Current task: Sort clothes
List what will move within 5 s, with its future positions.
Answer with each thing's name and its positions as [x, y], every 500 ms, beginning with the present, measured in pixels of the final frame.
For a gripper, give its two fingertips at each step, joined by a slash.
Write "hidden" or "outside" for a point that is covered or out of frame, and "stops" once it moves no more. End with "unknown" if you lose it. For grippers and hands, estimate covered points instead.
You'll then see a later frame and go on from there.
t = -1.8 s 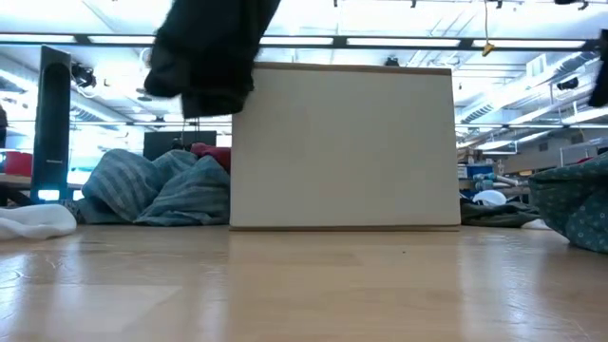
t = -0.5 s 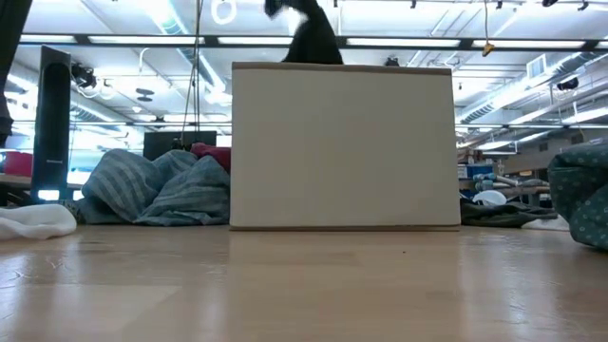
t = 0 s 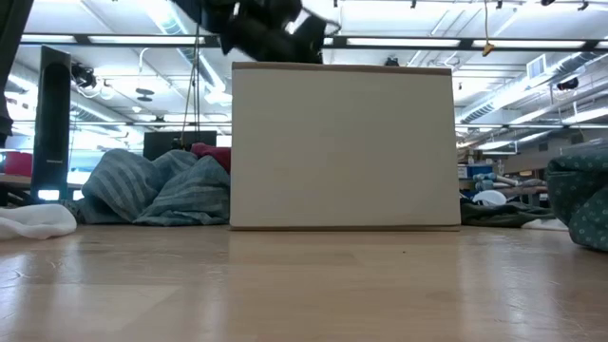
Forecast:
green dotted garment: [591, 198] [592, 197] [593, 196] [573, 199] [553, 201] [527, 123] [328, 43] [342, 43] [321, 53] hidden hidden
robot's left gripper: [343, 96]/[343, 96] [341, 73]/[343, 65] outside outside [180, 36]/[174, 25] [178, 47]/[171, 37] [177, 53]/[170, 43] [177, 56]/[170, 46] [177, 61]/[171, 52] stops
robot's right gripper: outside outside outside outside [606, 178]/[606, 178] outside outside outside [308, 32]/[309, 32] [278, 136]/[285, 138] [274, 172]/[291, 178]

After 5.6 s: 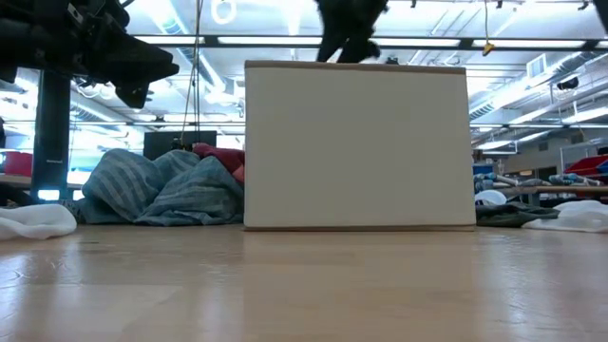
red and pink sock: [222, 162] [222, 162] [222, 162] [222, 162] [223, 164] [226, 168] [224, 165] [224, 165] [227, 173] [226, 163] [225, 93]
blue striped shirt: [163, 190] [163, 190] [163, 190] [163, 190] [163, 190] [163, 190] [163, 190] [163, 190] [163, 190] [165, 189] [174, 169]
robot's left gripper: [177, 67]/[171, 58] [175, 79]/[169, 69] [171, 73]/[167, 63] [177, 99]/[179, 94] [207, 116]/[210, 111] [226, 159]/[228, 158] [213, 88]/[213, 88] [227, 112]/[231, 108] [232, 157]/[240, 155] [230, 157]/[231, 157] [214, 85]/[214, 85]
robot's right gripper: [320, 61]/[334, 73] [372, 7]/[381, 20] [434, 27]/[446, 44] [448, 73]/[461, 87] [448, 72]/[461, 87] [448, 73]/[461, 87] [453, 68]/[464, 82] stops

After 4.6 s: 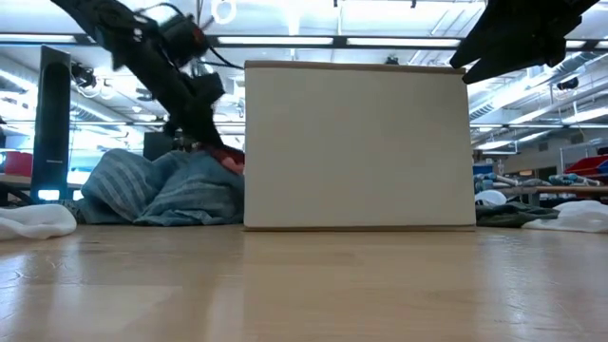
red and pink sock: [226, 160] [224, 76] [231, 61] [236, 48] [233, 68] [217, 122] [175, 186] [175, 186] [176, 192] stops
blue striped shirt: [165, 189] [177, 163] [178, 157] [179, 152] [177, 159] [173, 176] [166, 192] stops
robot's left gripper: [224, 149]/[224, 149] [218, 70]/[218, 70] [231, 45]/[231, 42] [231, 46]/[231, 43] [231, 45]/[231, 42] [230, 48]/[231, 43] [213, 78]/[214, 74] [163, 149]/[164, 147] [169, 196]/[170, 195] [183, 125]/[183, 125] [176, 127]/[177, 125]

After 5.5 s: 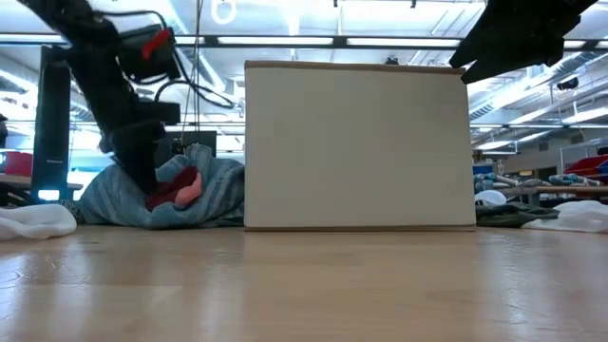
red and pink sock: [176, 190] [181, 182] [194, 150] [238, 80] [282, 36] hidden hidden hidden hidden hidden hidden
white sock: [32, 222] [32, 222] [32, 222] [32, 222] [32, 222] [32, 222] [32, 222] [32, 221] [33, 216] [145, 113] [207, 31]
robot's left gripper: [153, 189]/[156, 190] [156, 189]/[156, 189] [180, 137]/[180, 137] [238, 30]/[238, 30] [281, 30]/[282, 29] [254, 32]/[256, 25] [162, 50]/[161, 39] [53, 176]/[52, 172] [31, 221]/[31, 221] [136, 36]/[136, 36] outside

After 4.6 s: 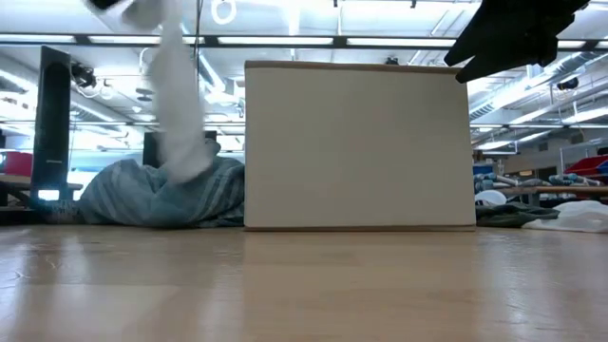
white sock: [173, 87] [216, 17] [296, 31] [309, 57] hidden hidden hidden hidden hidden hidden hidden
white sock: [574, 218] [574, 218] [574, 218] [574, 218] [574, 218] [574, 218] [574, 218] [574, 219] [553, 197] [505, 130] [423, 45]
robot's left gripper: outside outside outside [305, 23]/[308, 20] [276, 22]/[277, 15] [247, 29]/[246, 20] [197, 44]/[196, 33] [192, 48]/[191, 36] [196, 42]/[195, 30] [197, 43]/[196, 32] [181, 80]/[181, 74]
robot's right gripper: [447, 64]/[457, 80] [445, 66]/[456, 81] [450, 58]/[459, 75] [488, 33]/[492, 55] [550, 98]/[567, 106] [569, 135]/[598, 136] [558, 162]/[583, 156] [555, 214]/[581, 211] [568, 219]/[570, 219] [501, 91]/[501, 91] [426, 14]/[426, 14]

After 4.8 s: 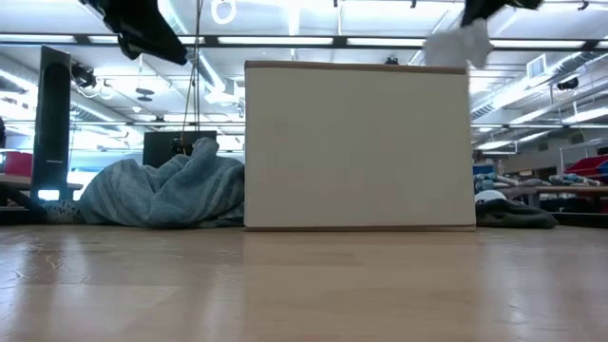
blue striped shirt: [166, 190] [166, 190] [166, 190] [166, 191] [165, 194] [165, 184] [165, 175] [147, 142] [126, 126] [123, 141] [122, 144]
white sock: [455, 55] [382, 42] [345, 46] hidden hidden hidden hidden hidden hidden hidden hidden
dark gray underwear: [505, 215] [505, 215] [505, 215] [505, 215] [505, 215] [505, 215] [505, 215] [508, 216] [514, 213] [519, 202] [519, 196]
robot's left gripper: [186, 62]/[186, 54] [177, 110]/[178, 106] [183, 132]/[186, 127] [198, 135]/[204, 131] [189, 180]/[199, 178] [193, 212]/[193, 211] [192, 140]/[192, 140] [172, 29]/[172, 29] outside outside [146, 14]/[146, 14]
robot's right gripper: [463, 38]/[463, 38] [373, 10]/[373, 10] [350, 17]/[356, 24] [353, 4]/[366, 22] [372, 21]/[387, 37] [434, 35]/[452, 40] [477, 105]/[498, 103] [477, 187]/[501, 186] [504, 227]/[520, 226] [513, 194]/[515, 194] [509, 193]/[512, 193]

